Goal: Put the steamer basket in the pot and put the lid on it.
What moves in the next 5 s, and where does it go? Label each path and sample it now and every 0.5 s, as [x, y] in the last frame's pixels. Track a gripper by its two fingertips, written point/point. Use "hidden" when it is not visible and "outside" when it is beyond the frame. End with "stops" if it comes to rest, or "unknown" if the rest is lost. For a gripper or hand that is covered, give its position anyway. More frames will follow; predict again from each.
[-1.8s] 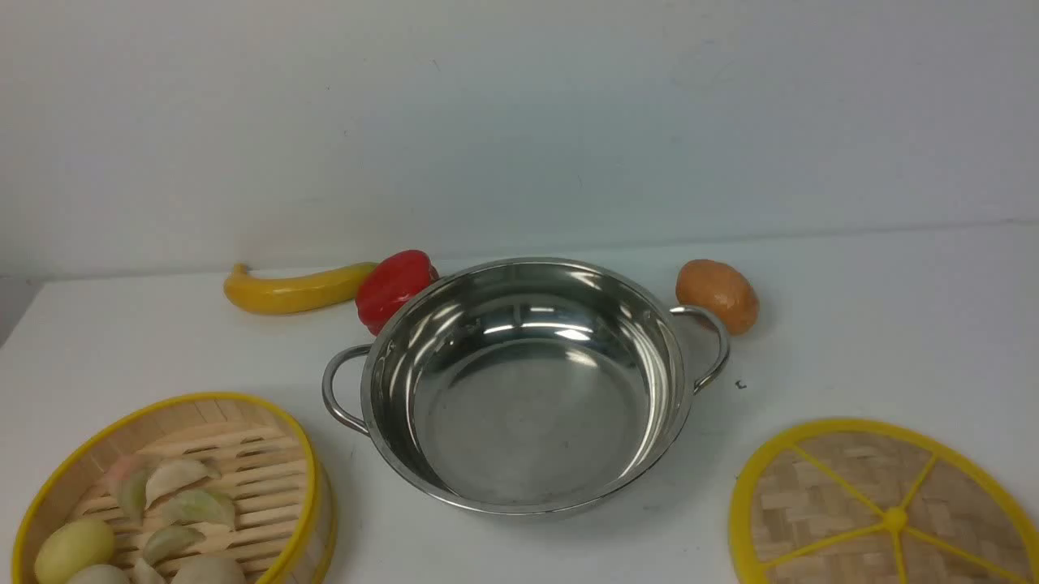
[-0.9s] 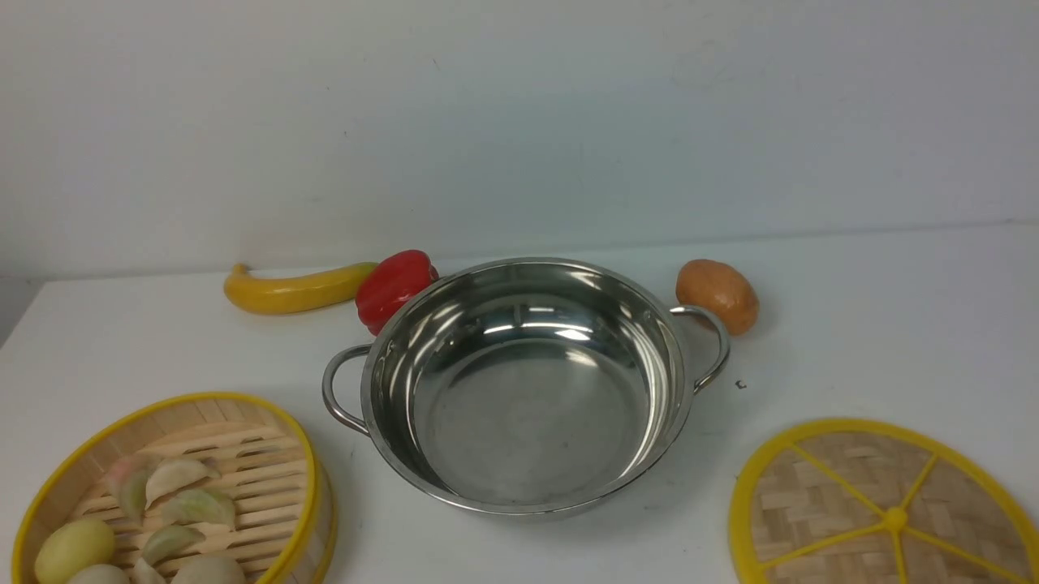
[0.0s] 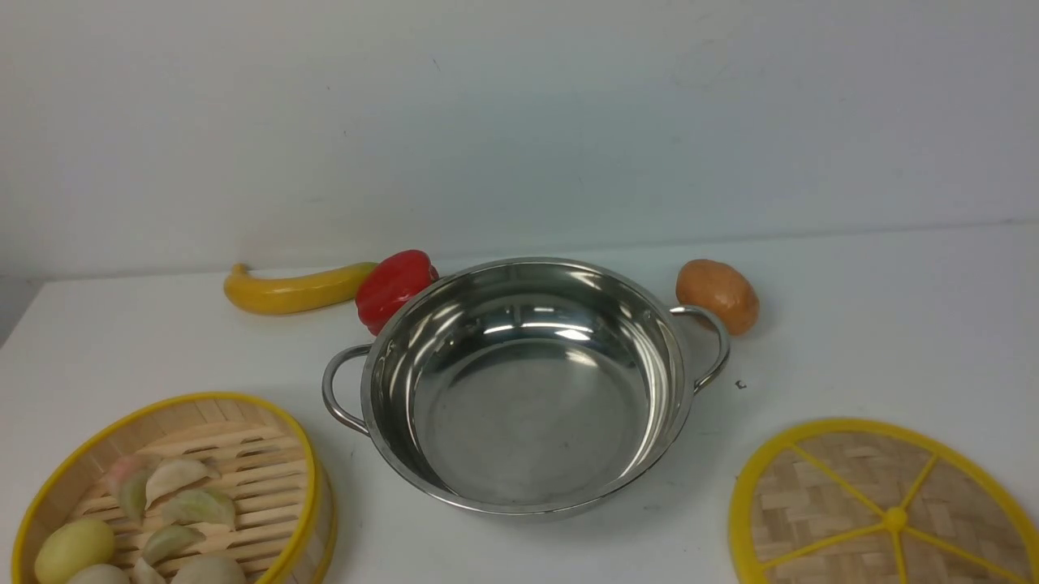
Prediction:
robot's left gripper: outside outside/[121, 575] [63, 535]/[97, 523] outside/[38, 466] outside/[43, 408] outside/[11, 417] [170, 382]/[209, 375] [283, 444]/[323, 445] [309, 491]/[349, 491] [313, 494]/[352, 493] [316, 505]/[355, 505]

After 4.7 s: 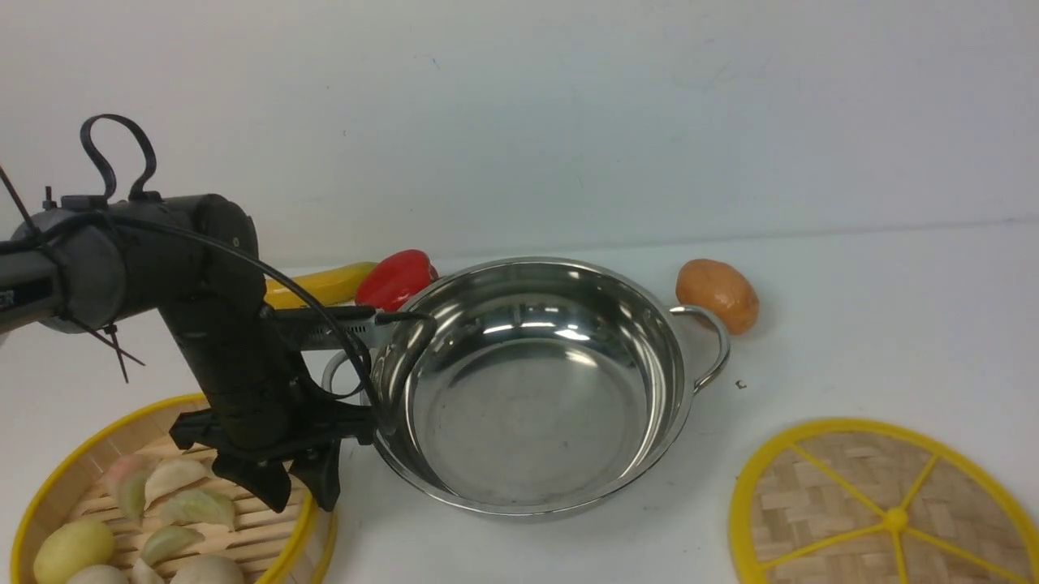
yellow-rimmed bamboo steamer basket: [174, 509] [172, 504] [170, 498] [172, 487] [190, 457] [183, 452] [167, 438] [149, 419] [136, 388] [177, 376] [257, 344]
robot's left gripper: [314, 496]/[353, 496] [317, 505]/[354, 505] [335, 508]/[341, 508] [327, 500]/[332, 500] [334, 432]/[339, 432] [321, 438]/[326, 438] [313, 430]/[319, 430] [297, 410]/[303, 410] [273, 376]/[279, 377] [297, 370]/[303, 371] [370, 336]/[376, 337]

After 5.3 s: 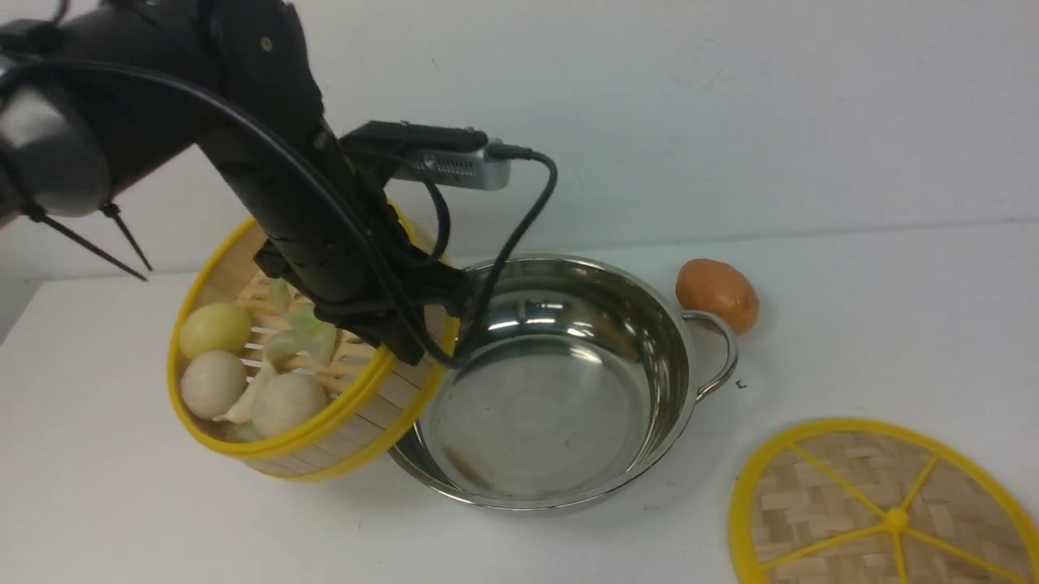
yellow-rimmed bamboo steamer basket: [315, 336] [381, 311] [378, 289] [380, 277] [375, 266] [340, 274] [346, 318] [398, 329] [429, 307] [494, 307] [508, 323]
robot's left gripper: [425, 345]/[431, 346] [507, 326]/[513, 328] [493, 320]/[499, 322] [478, 290]/[484, 292] [483, 282]/[489, 284] [440, 341]/[446, 344] [447, 365]/[454, 368] [507, 328]/[513, 331] [527, 334]/[533, 337] [617, 349]/[623, 353] [608, 374]/[613, 378]

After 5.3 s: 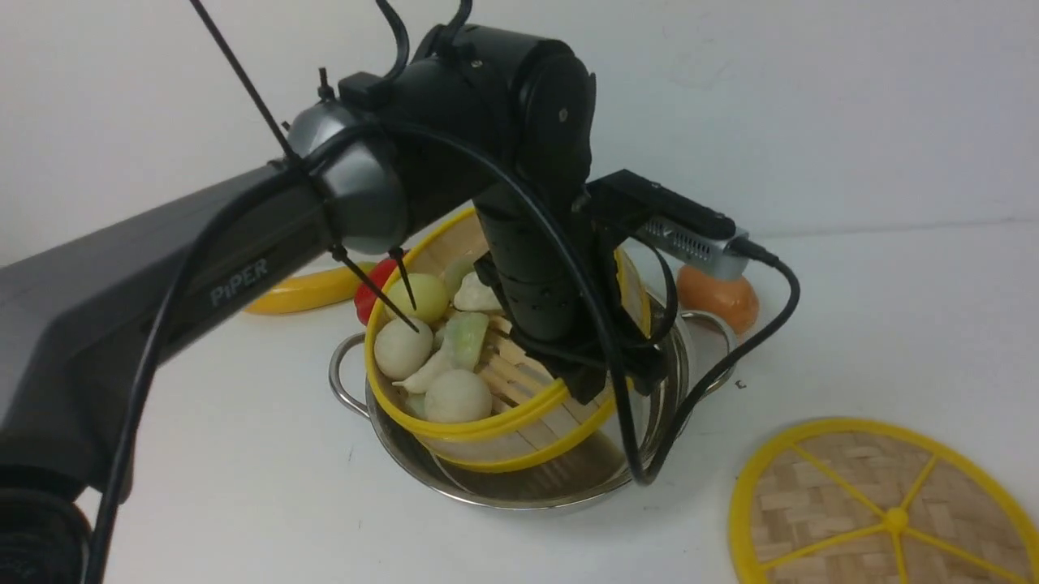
yellow-rimmed bamboo steamer basket: [508, 336] [511, 349] [518, 368] [527, 376] [526, 376] [529, 378] [533, 381] stops
robot's left gripper: [604, 388]/[610, 392] [608, 404]/[613, 407] [614, 418]/[619, 421] [622, 434]/[627, 438] [619, 435]/[624, 439] [623, 437]/[627, 441] [621, 426]/[636, 439] [614, 420]/[637, 439] [619, 325]/[643, 345] [547, 140]/[576, 163] [606, 183]/[638, 201]

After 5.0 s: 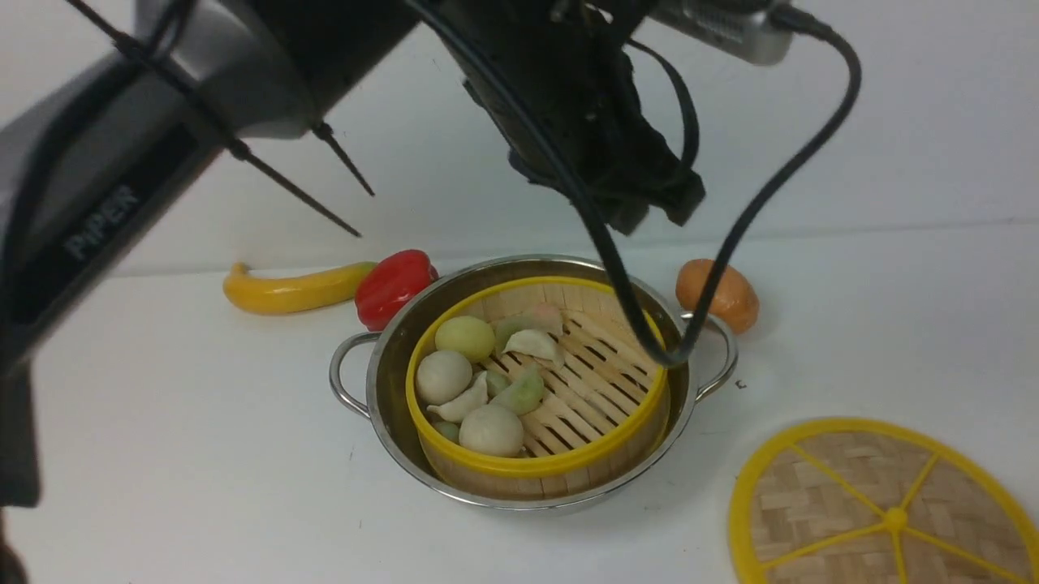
yellow-rimmed bamboo steamer basket: [537, 386] [537, 386] [537, 386] [537, 384] [536, 375] [540, 368] [545, 362] stops
two-handled steel pot: [532, 381] [532, 381] [532, 381] [532, 379] [532, 369] [536, 362] [540, 357] stops
robot's left gripper: [622, 200]/[653, 219] [658, 341]/[683, 359] [667, 382]/[692, 399] [665, 396]/[690, 412] [669, 407]/[680, 414] [662, 403]/[668, 407] [669, 395]/[677, 399] [668, 359]/[688, 370] [658, 363]/[679, 375] [662, 382]/[685, 395] [642, 379]/[666, 394]

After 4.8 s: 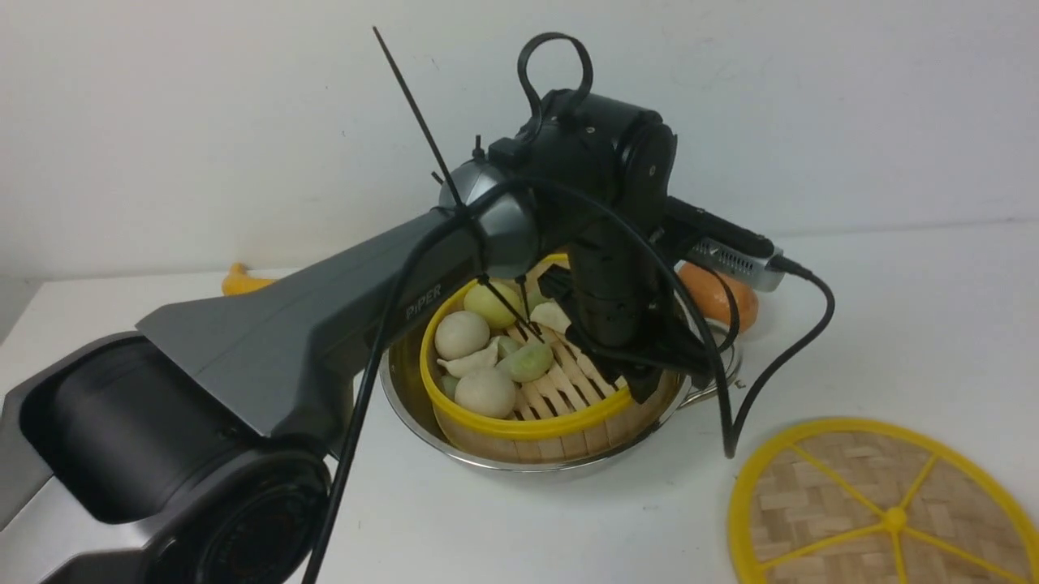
robot's left gripper: [645, 379]/[669, 394] [641, 381]/[665, 397] [642, 382]/[667, 398] [654, 389]/[680, 404] [687, 315]/[714, 330] [722, 304]/[751, 316] [653, 269]/[686, 275] [645, 247]/[678, 252] [628, 219]/[666, 226] [264, 177]/[303, 181] outside/[39, 341]

